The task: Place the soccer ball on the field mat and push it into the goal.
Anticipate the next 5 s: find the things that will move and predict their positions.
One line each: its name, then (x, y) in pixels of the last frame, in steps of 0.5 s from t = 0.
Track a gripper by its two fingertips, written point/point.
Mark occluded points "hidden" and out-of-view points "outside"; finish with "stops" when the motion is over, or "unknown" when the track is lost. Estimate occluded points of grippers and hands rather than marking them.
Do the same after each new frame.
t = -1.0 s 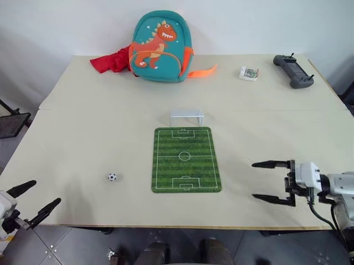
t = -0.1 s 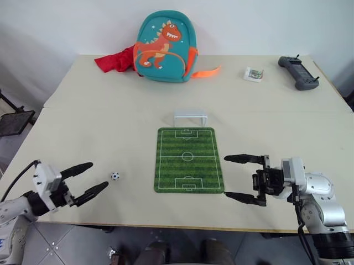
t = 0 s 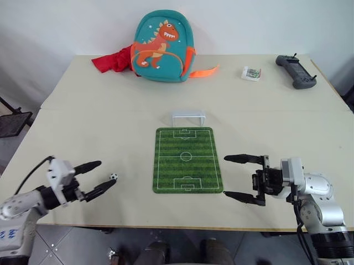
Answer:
small soccer ball: (113, 177) (113, 177) (152, 179) (190, 181) (189, 181) (188, 180) (186, 181) (189, 181) (185, 161) (181, 142) (179, 128)
left gripper: (101, 162)/(116, 181) (118, 169)/(125, 177) (157, 173)/(162, 182) (197, 176)/(199, 186) (198, 175)/(200, 189) (199, 171)/(202, 191) (173, 179)/(174, 197) (192, 193)/(194, 198) (172, 172)/(174, 176) (152, 150)/(154, 154) (133, 142)/(136, 145)
right gripper: (223, 158)/(223, 192) (222, 156)/(220, 189) (237, 161)/(235, 193) (252, 166)/(251, 198) (250, 164)/(247, 195) (247, 162)/(243, 193) (247, 158)/(244, 190) (250, 163)/(247, 194) (251, 154)/(243, 181) (253, 144)/(239, 167) (253, 136)/(236, 157)

